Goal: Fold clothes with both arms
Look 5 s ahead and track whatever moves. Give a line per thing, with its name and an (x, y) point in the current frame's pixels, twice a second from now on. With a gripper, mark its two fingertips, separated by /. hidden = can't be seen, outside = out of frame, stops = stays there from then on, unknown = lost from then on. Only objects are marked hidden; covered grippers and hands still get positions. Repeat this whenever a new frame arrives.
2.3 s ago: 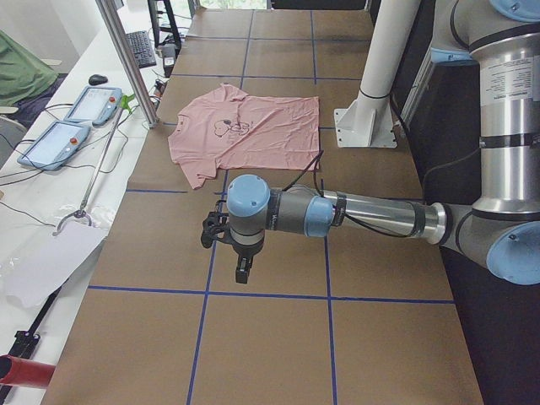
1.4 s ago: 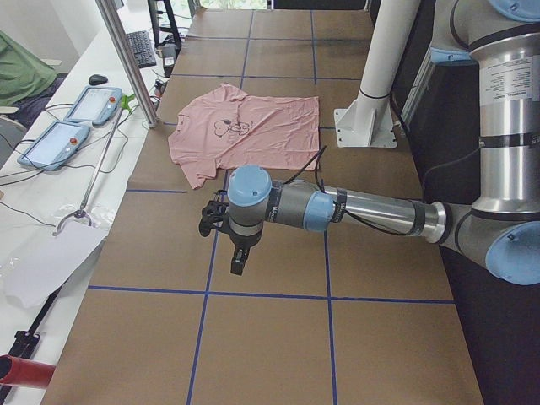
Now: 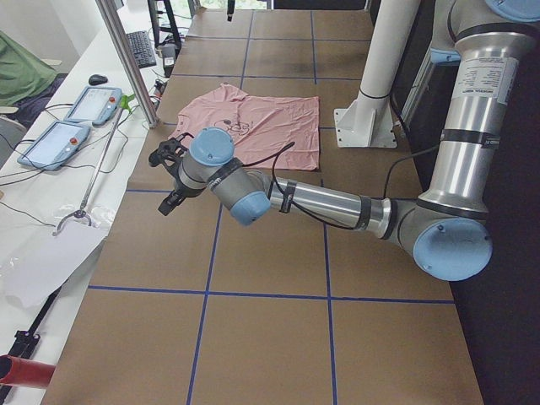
robot's left gripper: (167, 210)/(189, 190) (173, 203)/(194, 183) (173, 201)/(194, 181) (173, 201)/(194, 182) (174, 201)/(195, 182) (174, 202)/(195, 182) (174, 202)/(195, 182) (176, 204)/(197, 184) stops
robot's right gripper: (230, 25)/(230, 19) (226, 55)/(227, 50) (228, 81)/(229, 76) (229, 86)/(230, 81) (227, 87)/(228, 82) (226, 88)/(227, 82) (227, 89)/(228, 84) (226, 89)/(227, 86) (225, 85)/(225, 85) (229, 93)/(229, 92) (226, 107)/(226, 106)

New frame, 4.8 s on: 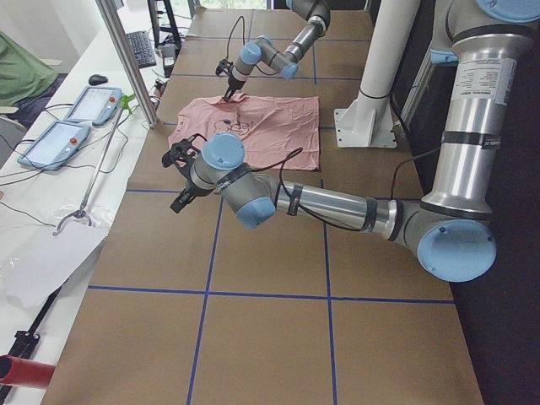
robot's left gripper: (178, 207)/(199, 187) (178, 205)/(199, 186) (180, 205)/(201, 185) (183, 205)/(202, 184) (188, 187)/(199, 167) (179, 184)/(183, 170) (188, 184)/(191, 173) (192, 186)/(195, 176) (194, 189)/(197, 179) (194, 192)/(197, 183) (195, 187)/(196, 185)
robot's right gripper: (227, 103)/(227, 103) (225, 108)/(225, 108) (221, 109)/(222, 107) (209, 97)/(215, 88) (210, 55)/(211, 47) (216, 40)/(216, 33) stops

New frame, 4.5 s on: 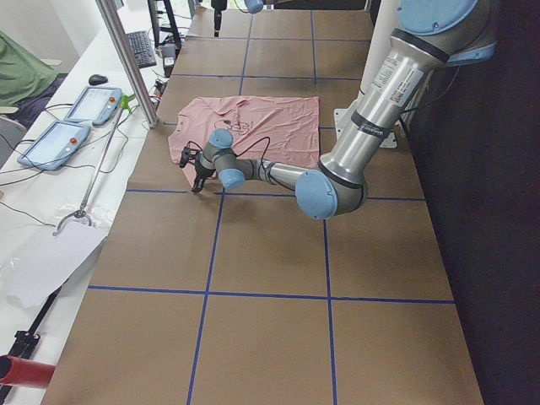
robot's left gripper: (194, 192)/(197, 183) (195, 186)/(196, 185) (195, 176)/(195, 176) (195, 146)/(196, 146) (200, 141)/(200, 141) (204, 137)/(206, 128) (229, 132)/(234, 116) (275, 137)/(277, 119) (310, 154)/(308, 140) (317, 165)/(315, 155) (318, 169)/(315, 159)
robot's right gripper: (217, 40)/(217, 33) (217, 40)/(217, 33) (217, 40)/(217, 33) (217, 40)/(217, 32) (217, 40)/(217, 32) (220, 43)/(220, 36) (247, 63)/(249, 56) (291, 85)/(293, 79) (306, 90)/(309, 84) stops

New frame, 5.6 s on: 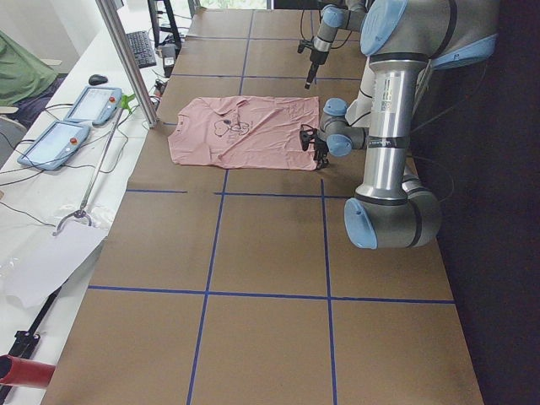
robot's right gripper: (307, 90)/(309, 83) (307, 90)/(309, 83) (307, 92)/(310, 86) (308, 98)/(310, 93) (311, 100)/(313, 94) (313, 100)/(315, 94) (315, 101)/(316, 95) (316, 102)/(317, 96) stops

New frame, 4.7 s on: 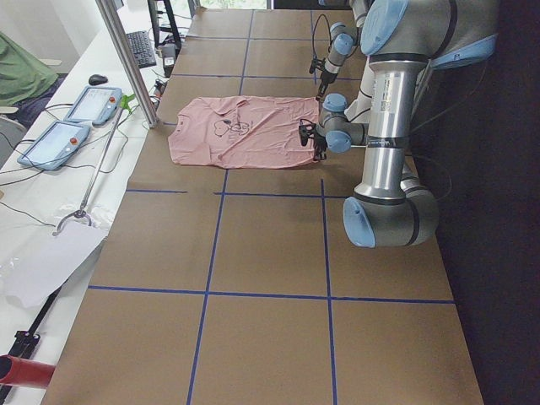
pink t-shirt: (246, 132) (246, 132) (250, 130) (256, 127) (247, 130) (241, 133) (239, 134) stops
robot's left gripper: (315, 160)/(315, 160) (315, 159)/(315, 159) (322, 141)/(322, 140) (324, 114)/(324, 114) (277, 117)/(277, 116) (240, 128)/(240, 128) (228, 140)/(228, 139) (217, 156)/(217, 155) (212, 166)/(213, 165) stops
robot's right gripper: (317, 102)/(318, 99) (316, 99)/(316, 99) (317, 81)/(317, 81) (322, 53)/(322, 53) (295, 56)/(295, 56) (255, 71)/(255, 71) (233, 84)/(233, 84) (220, 97)/(220, 97) (216, 94)/(216, 94) stops

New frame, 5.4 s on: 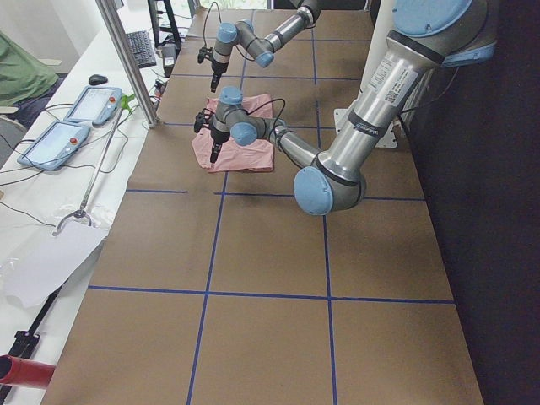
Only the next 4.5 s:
pink t-shirt: (236, 134) (236, 134) (236, 134) (236, 134) (236, 134) (233, 137) (227, 143) (221, 148) (213, 155) (205, 161)
robot's left gripper: (216, 159)/(220, 146) (251, 158)/(254, 141) (268, 166)/(268, 157) (266, 170)/(265, 161) (265, 170)/(265, 161) (265, 167)/(265, 167) (244, 171)/(244, 171) (195, 181)/(195, 181) (160, 191)/(160, 191) (152, 195)/(162, 184)
robot's right gripper: (215, 92)/(218, 84) (231, 76)/(232, 67) (236, 73)/(237, 65) (236, 74)/(237, 65) (236, 74)/(237, 65) (236, 74)/(237, 65) (236, 74)/(237, 66) (236, 74)/(237, 65) (234, 73)/(235, 65) (217, 90)/(222, 83)

